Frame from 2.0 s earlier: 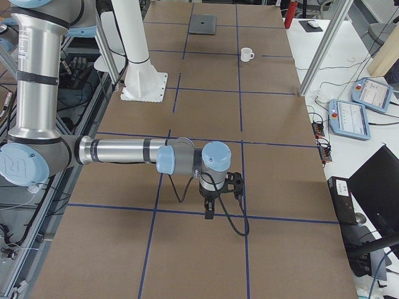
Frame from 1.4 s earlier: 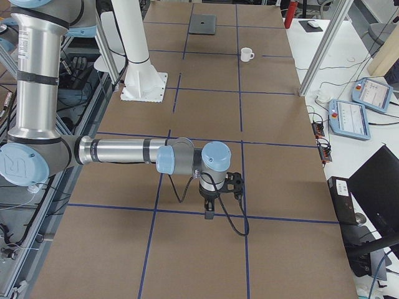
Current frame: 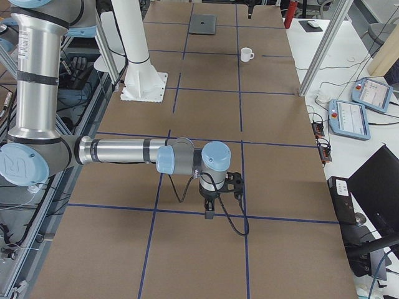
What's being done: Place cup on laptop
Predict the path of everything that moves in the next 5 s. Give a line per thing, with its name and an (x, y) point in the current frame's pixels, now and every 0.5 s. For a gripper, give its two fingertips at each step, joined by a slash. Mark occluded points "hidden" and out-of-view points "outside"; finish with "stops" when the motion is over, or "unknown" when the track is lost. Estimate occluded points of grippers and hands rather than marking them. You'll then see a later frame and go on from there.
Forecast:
white cup: (246, 55) (246, 55) (246, 55) (246, 55) (246, 54) (245, 50) (241, 34) (226, 26) (212, 19) (205, 15) (204, 16)
robot's left gripper: (250, 15)/(248, 20) (252, 35)/(251, 41) (255, 46)/(255, 52) (253, 53)/(253, 58) (250, 57)/(250, 61) (252, 56)/(252, 57) (245, 37)/(245, 38) (221, 21)/(221, 22) (211, 19)/(211, 20) stops

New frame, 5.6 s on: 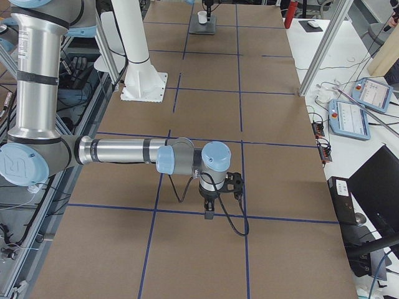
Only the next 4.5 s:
robot's left gripper: (208, 22)/(208, 23) (207, 21)/(207, 25) (208, 21)/(207, 24) (224, 8)/(223, 13) outside stops

